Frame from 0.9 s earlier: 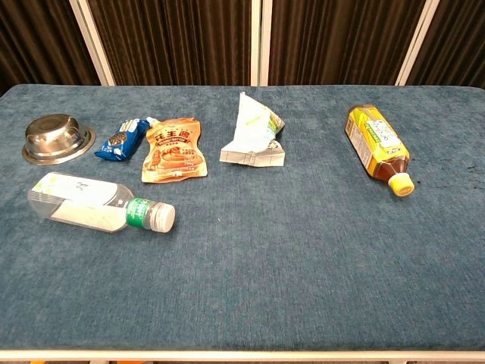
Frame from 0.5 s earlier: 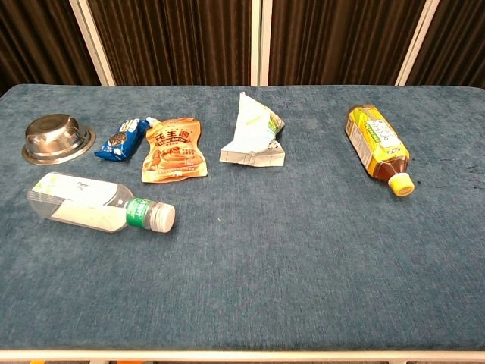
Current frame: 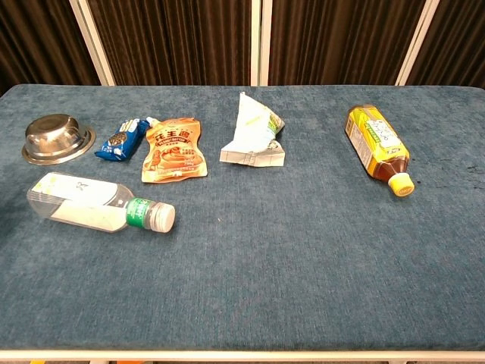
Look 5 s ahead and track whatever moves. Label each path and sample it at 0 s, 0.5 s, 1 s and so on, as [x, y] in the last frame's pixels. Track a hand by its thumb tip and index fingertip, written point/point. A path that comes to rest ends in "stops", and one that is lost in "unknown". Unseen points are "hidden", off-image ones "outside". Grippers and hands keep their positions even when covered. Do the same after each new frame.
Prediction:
clear plastic bottle with green label: [97, 205] [97, 205] [102, 196] [143, 160] [201, 122] [217, 115] [219, 116] stops
white bottle cap: [164, 218] [164, 217] [172, 197] [216, 126] [277, 57] [296, 47] [299, 49] [302, 50] [302, 45] [308, 51] [305, 50]
left robot hand: outside outside [75, 219]/[97, 173] [122, 191]/[131, 146] [177, 165]/[186, 121] [192, 161]/[199, 115] stops
right robot hand: outside outside outside outside outside [366, 113]/[297, 28] [347, 127]/[277, 34] [347, 120]/[279, 36] [356, 116]/[293, 27] [355, 120]/[286, 34] [361, 116]/[296, 31]

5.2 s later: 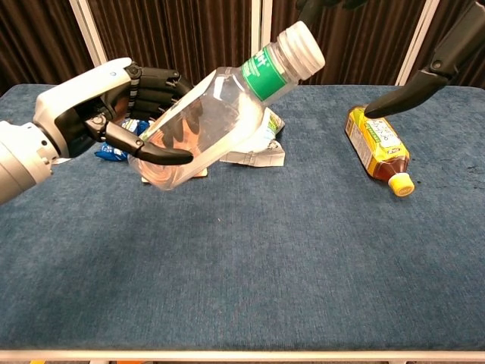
clear plastic bottle with green label: [220, 113] [221, 116] [220, 115] [227, 112] [230, 107] [229, 106] [226, 106] [213, 121] [181, 154] [138, 195] [144, 195]
white bottle cap: [302, 49] [308, 52] [305, 49] [312, 45] [316, 36] [315, 34] [314, 36] [341, 27] [379, 40] [401, 109] [370, 171]
left robot hand: [192, 157]/[200, 113] [194, 158]/[201, 116] [193, 158]/[200, 115] [198, 157]/[205, 114] [200, 153]/[208, 110] [200, 153]/[207, 110] [197, 152]/[204, 108] [183, 161]/[191, 115] [154, 184]/[163, 137] [117, 214]/[128, 172] [83, 179]/[104, 128]
right robot hand: [365, 114]/[302, 29] [361, 117]/[289, 33] [364, 99]/[300, 20] [352, 74]/[301, 6] [327, 61]/[296, 16] [324, 56]/[299, 13] [324, 54]/[304, 14] [350, 45]/[330, 8] [387, 56]/[369, 23] [408, 123]/[391, 92] [376, 183]/[360, 158]

